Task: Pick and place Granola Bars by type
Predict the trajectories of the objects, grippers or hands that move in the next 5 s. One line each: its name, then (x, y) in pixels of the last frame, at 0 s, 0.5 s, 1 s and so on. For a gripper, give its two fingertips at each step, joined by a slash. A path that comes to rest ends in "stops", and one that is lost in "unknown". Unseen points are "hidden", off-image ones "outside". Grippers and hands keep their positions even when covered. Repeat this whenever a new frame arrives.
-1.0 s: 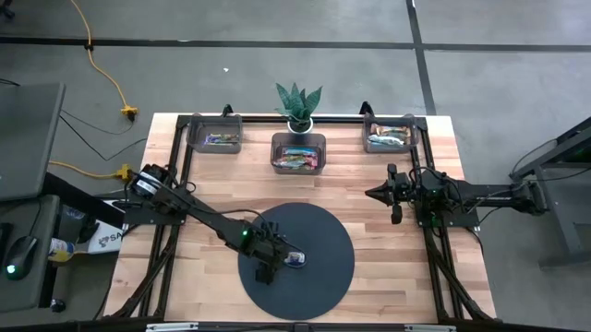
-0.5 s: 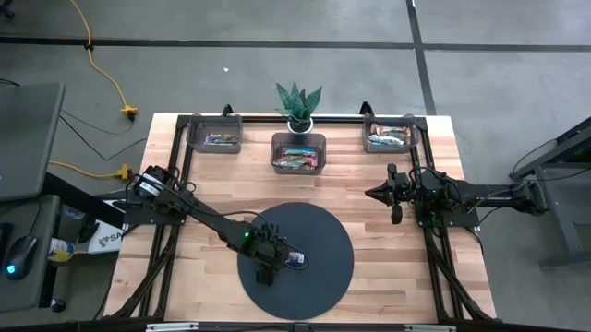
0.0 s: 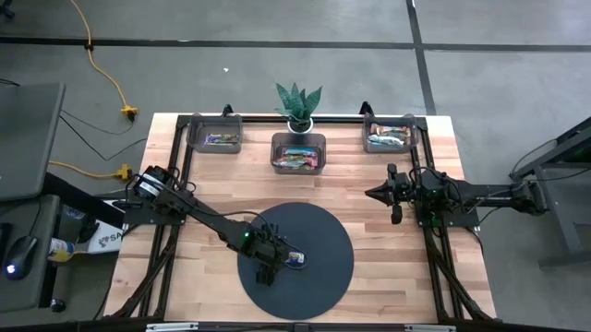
blue and white granola bar: (292, 257) (293, 257) (293, 257) (307, 244) (330, 222) (318, 170) (295, 131) (265, 123) (235, 115) (224, 117) (226, 127)
robot's left gripper: (279, 251)/(278, 263) (279, 253)/(278, 259) (277, 255)/(277, 258) (289, 250)/(289, 252) (314, 220)/(314, 223) (306, 166)/(306, 169) (280, 117)/(280, 120) (237, 85)/(238, 87) (212, 106)/(213, 107) (209, 126)/(210, 128) (210, 130)/(211, 131)

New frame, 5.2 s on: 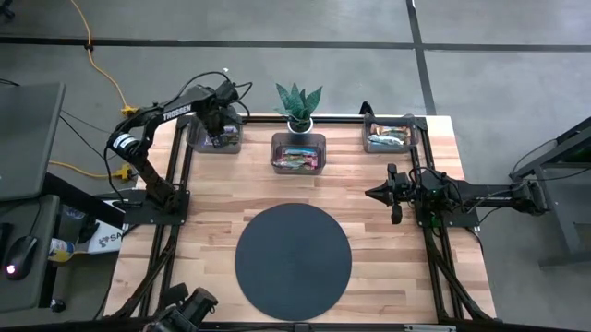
robot's left gripper: (214, 130)/(215, 132) (217, 139)/(218, 140) (214, 133)/(219, 142) (242, 119)/(247, 129) (287, 152)/(286, 160) (277, 171)/(277, 171) (247, 179)/(247, 179) (237, 190)/(237, 190) (230, 198)/(230, 198) stops

